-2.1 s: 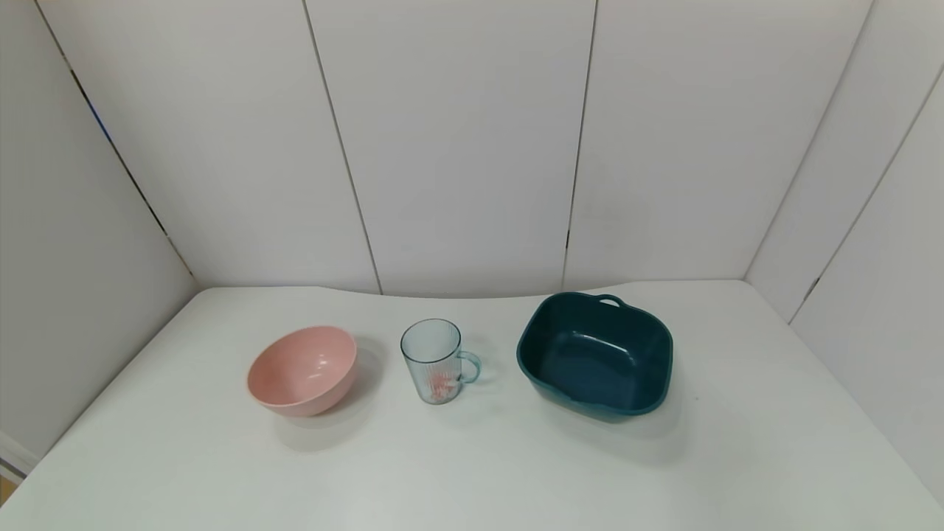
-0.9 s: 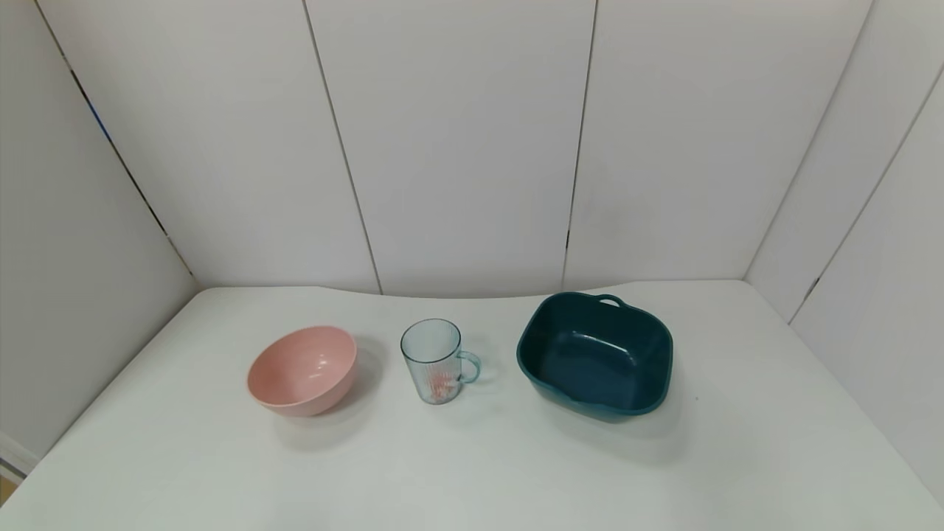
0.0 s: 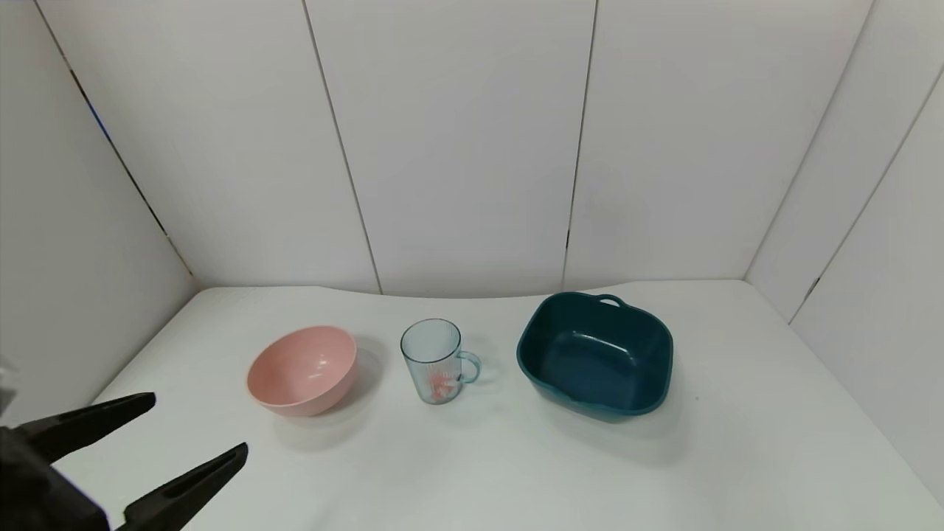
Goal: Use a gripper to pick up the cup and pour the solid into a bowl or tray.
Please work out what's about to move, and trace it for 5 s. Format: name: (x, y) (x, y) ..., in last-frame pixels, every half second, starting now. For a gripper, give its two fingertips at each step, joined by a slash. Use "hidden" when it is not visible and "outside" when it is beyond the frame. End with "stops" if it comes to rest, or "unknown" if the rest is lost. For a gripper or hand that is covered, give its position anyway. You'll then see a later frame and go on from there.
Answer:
robot's left gripper: (150, 397)/(241, 441) (269, 382)/(339, 424) (325, 385)/(390, 420) (359, 384)/(421, 408) (376, 388)/(435, 409) (385, 381)/(442, 401) (389, 386)/(445, 404) (393, 366)/(450, 382) (399, 356)/(455, 371) (405, 353)/(460, 367) (408, 351)/(463, 365)

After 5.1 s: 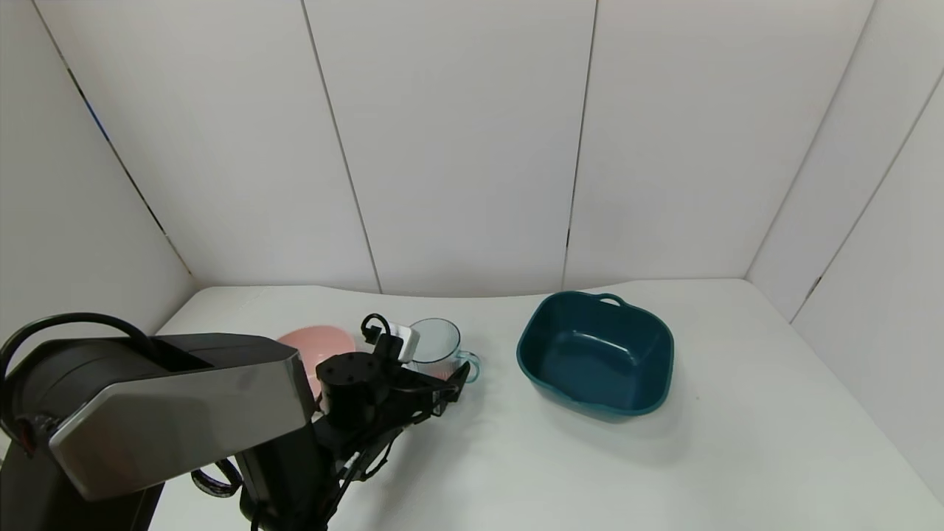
clear blue cup with handle: (437, 360) (435, 359) (434, 358) (429, 350) (422, 336) (347, 309) (271, 282) (233, 293) (226, 321) (218, 334) (218, 339)
robot's left gripper: (409, 350)/(464, 364) (411, 349)/(465, 362) (417, 350)/(459, 361) (415, 351)/(457, 362) (401, 328)/(446, 339) (330, 274)/(382, 282) (242, 272)/(300, 280) (197, 285)/(259, 300) (191, 313)/(248, 338) (183, 319)/(237, 349) (181, 322)/(231, 357)

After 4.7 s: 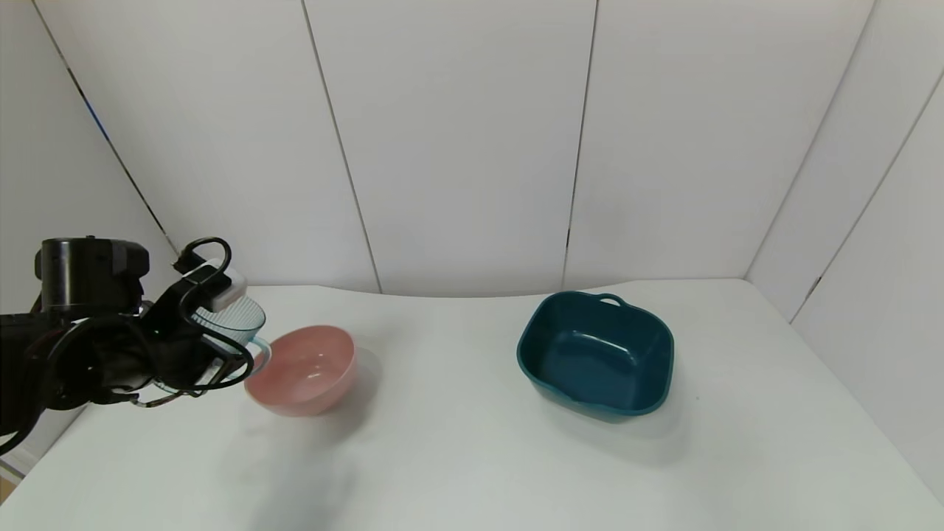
clear blue cup with handle: (215, 338) (221, 340) (226, 338) (229, 332) (230, 330) (227, 332) (225, 334) (225, 336) (224, 339) (229, 340) (235, 341)
small red and white pieces: hidden hidden (196, 368) (198, 359) (198, 354) (194, 354) (192, 354) (193, 354) (193, 354) (204, 355) (289, 367)
robot's left gripper: (183, 321)/(235, 354) (194, 319)/(241, 354) (206, 321)/(248, 358) (204, 301)/(242, 343) (215, 301)/(248, 346) (214, 302)/(242, 349) (213, 302)/(233, 353) (218, 304)/(234, 356) (219, 304)/(228, 357) (227, 302)/(230, 356) (234, 304)/(231, 359)

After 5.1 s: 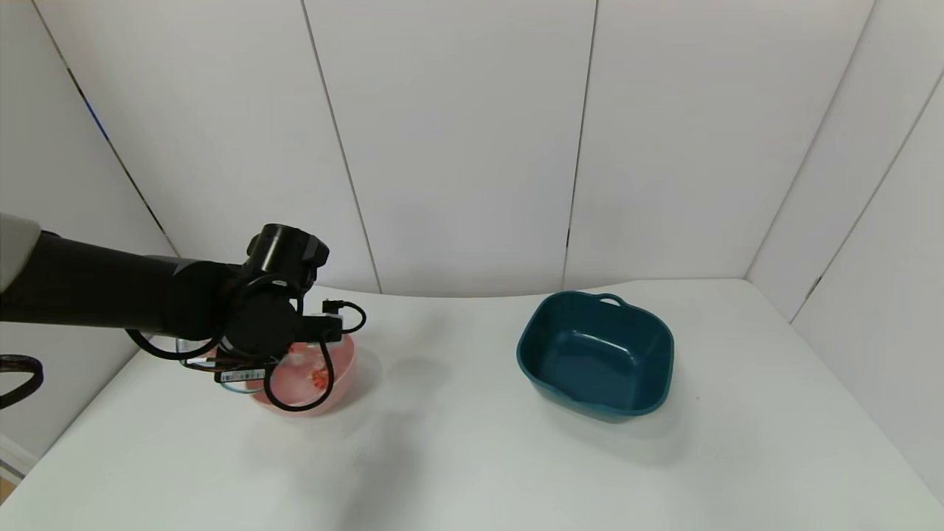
clear blue cup with handle: (236, 341) (237, 341) (239, 340) (239, 338) (239, 330) (240, 322) (240, 320) (225, 298) (194, 273) (180, 280) (189, 298)
small red and white pieces: (302, 369) (313, 378) stops
robot's left gripper: (235, 304)/(232, 359) (235, 302)/(228, 358) (235, 302)/(226, 357) (236, 299)/(226, 355) (236, 292)/(229, 348) (221, 281)/(233, 338) (220, 291)/(258, 336) (208, 293)/(264, 318) (165, 272)/(229, 278) (150, 279)/(210, 275) (162, 300)/(214, 293)

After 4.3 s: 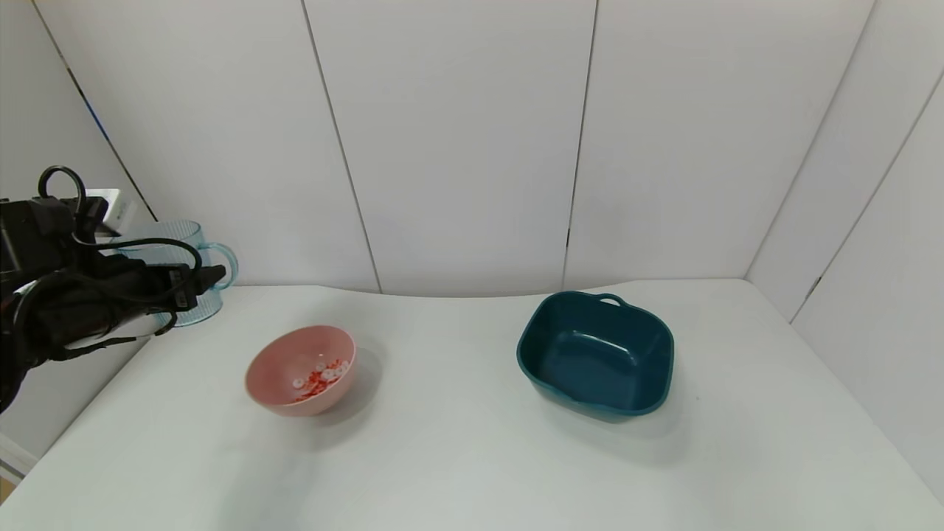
clear blue cup with handle: (177, 274) (186, 292) (195, 310) (203, 325) stops
robot's left gripper: (154, 273)/(215, 271) (156, 296)/(211, 289) (176, 311)/(225, 304) (188, 328)/(235, 320) (189, 331)/(235, 324) (191, 335)/(237, 328) (189, 338)/(242, 330) (185, 340)/(243, 331) (171, 343)/(235, 335) (135, 329)/(209, 320) (97, 314)/(183, 307)

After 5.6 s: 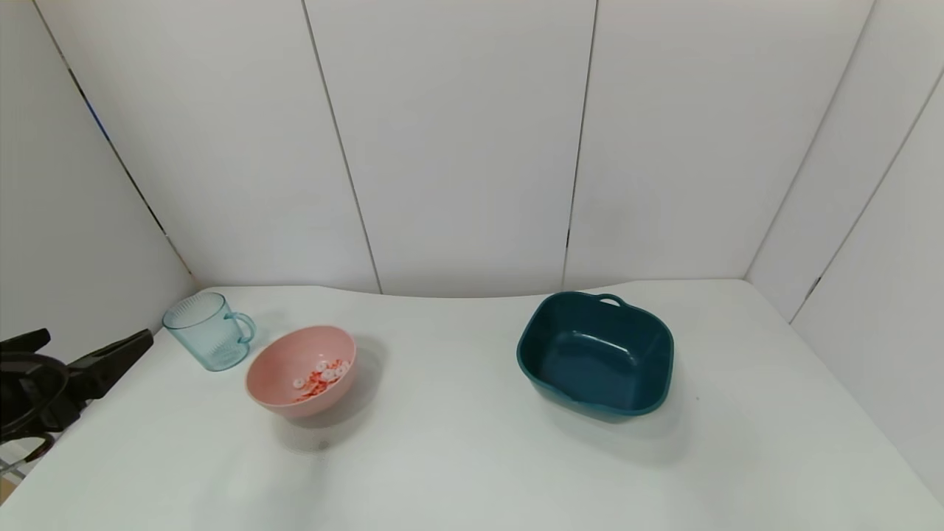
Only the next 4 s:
robot's left gripper: (39, 337)/(143, 335) outside/(95, 373) outside/(55, 428) outside/(31, 503) outside outside outside outside outside

